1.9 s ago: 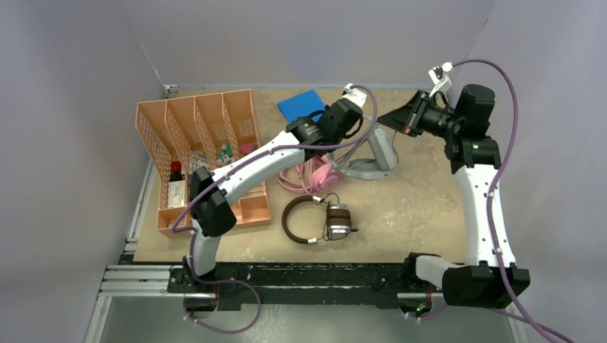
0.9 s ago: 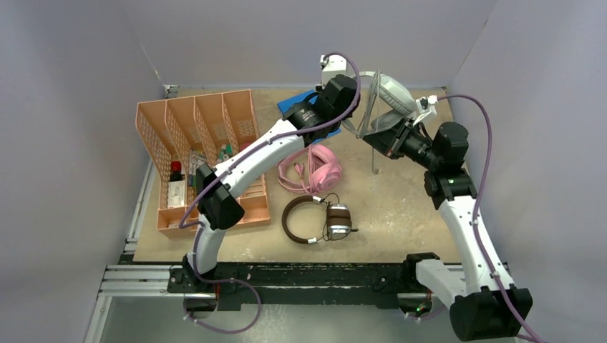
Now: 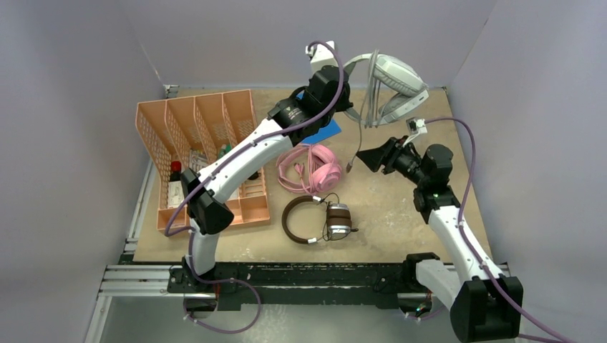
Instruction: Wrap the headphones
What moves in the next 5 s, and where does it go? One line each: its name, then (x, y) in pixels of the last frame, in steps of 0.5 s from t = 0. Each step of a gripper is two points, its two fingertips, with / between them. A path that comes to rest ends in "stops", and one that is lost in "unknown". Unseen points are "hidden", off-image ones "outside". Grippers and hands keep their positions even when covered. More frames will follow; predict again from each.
grey-white headphones with cable: (386, 90) (386, 91) (386, 92) (386, 93) (386, 94) (386, 94) (384, 101) (380, 142) (370, 202) (353, 214) (362, 201)
robot's left gripper: (343, 92)/(346, 92) (342, 95)/(345, 95) (343, 94)/(346, 94) (343, 95)/(347, 94) (343, 95)/(347, 94) (343, 95)/(347, 95) (345, 99)/(348, 99) (350, 116)/(353, 118) (366, 167)/(367, 171) (340, 165)/(342, 169) (343, 166)/(345, 170)
robot's right gripper: (357, 152)/(367, 150) (367, 159)/(377, 168) (353, 150)/(354, 170) (347, 153)/(345, 173) (342, 154)/(340, 170) (341, 160)/(341, 163) (349, 162)/(348, 165) (378, 162)/(378, 163) (376, 139)/(377, 139) (375, 140)/(376, 140) (367, 141)/(367, 141)

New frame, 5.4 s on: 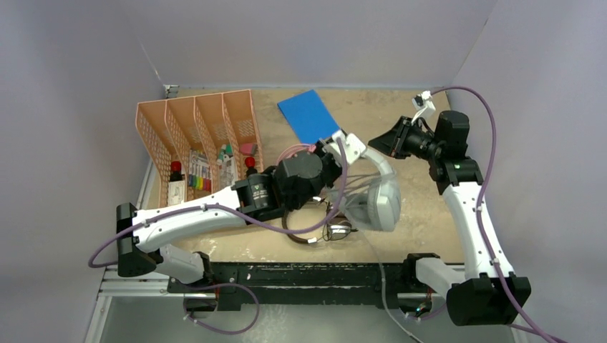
grey-white headphones with cable: (369, 191) (359, 122) (353, 84) (352, 74) (351, 73) (314, 50) (341, 78) (354, 127) (343, 166) (346, 163) (351, 155)
robot's left gripper: (341, 148)/(344, 151) (322, 116)/(325, 116) (316, 88)/(319, 87) (318, 81)/(321, 80) (317, 80)/(320, 79) (278, 60)/(281, 59) (321, 87)/(323, 86) (335, 140)/(337, 142) (310, 130)/(313, 133) (307, 119)/(310, 122) (311, 119)/(314, 121)
robot's right gripper: (370, 142)/(372, 142) (363, 153)/(376, 152) (342, 178)/(351, 169) (338, 178)/(344, 167) (330, 183)/(330, 183) (361, 159)/(361, 159) (350, 161)/(350, 161) (363, 152)/(364, 152) (365, 150)/(365, 150) (367, 150)/(367, 150) (369, 142)/(369, 142)

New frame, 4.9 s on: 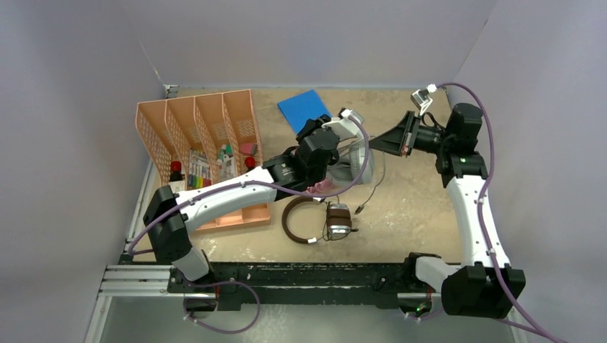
grey-white headphones with cable: (350, 156) (358, 145) (368, 133) (368, 112) (360, 102) (351, 100) (345, 98) (327, 86) (314, 69) stops
robot's left gripper: (310, 120)/(313, 122) (317, 118)/(320, 119) (330, 119)/(333, 120) (324, 108)/(327, 108) (318, 106)/(322, 105) (313, 109)/(316, 109) (310, 110)/(313, 109) (297, 105)/(300, 104) (280, 79)/(283, 78) (284, 84)/(287, 82) (284, 84)/(287, 82)
robot's right gripper: (368, 143)/(368, 143) (367, 139)/(368, 140) (360, 143)/(362, 144) (358, 151)/(368, 146) (347, 152)/(359, 135) (340, 145)/(346, 125) (337, 145)/(341, 124) (335, 153)/(355, 129) (335, 153)/(348, 156) (325, 134)/(330, 157) (303, 129)/(305, 152)

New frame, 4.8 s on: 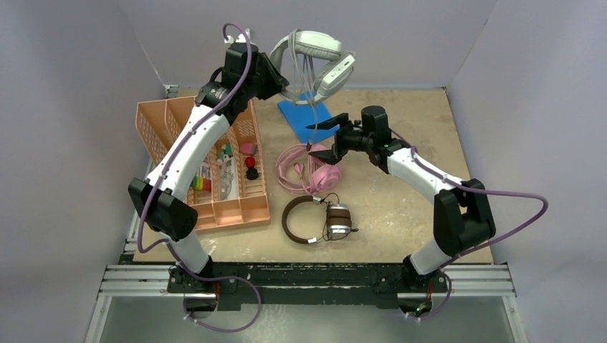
grey-white headphones with cable: (312, 67) (312, 69) (331, 93) (364, 131) (383, 159) (386, 171) (386, 176) (389, 180) (388, 180) stops
robot's left gripper: (285, 84)/(287, 82) (283, 84)/(286, 83) (291, 95)/(293, 94) (332, 136)/(335, 136) (361, 157)/(364, 158) (359, 172)/(362, 172) (361, 172)/(363, 173) (361, 175)/(364, 176) (357, 175)/(360, 176) (353, 175)/(359, 177) (349, 167)/(366, 172)
robot's right gripper: (306, 129)/(309, 153) (304, 131)/(304, 149) (309, 133)/(309, 133) (359, 141)/(359, 141) (384, 166)/(384, 166) (384, 185)/(385, 186) (389, 177)/(395, 185) (415, 177)/(427, 195) (429, 158)/(447, 175) (410, 129)/(435, 139) (389, 134)/(414, 138)

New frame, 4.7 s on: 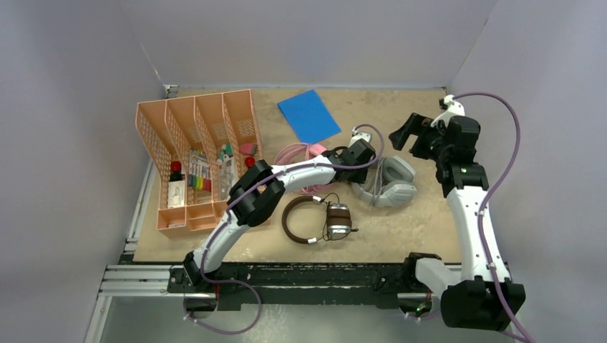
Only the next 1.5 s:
robot's left gripper: (351, 174)/(361, 177) (350, 155)/(369, 159) (321, 85)/(350, 91) (117, 88)/(147, 88)
robot's right gripper: (391, 135)/(416, 141) (394, 126)/(422, 128) (412, 121)/(447, 114) (430, 127)/(473, 117)

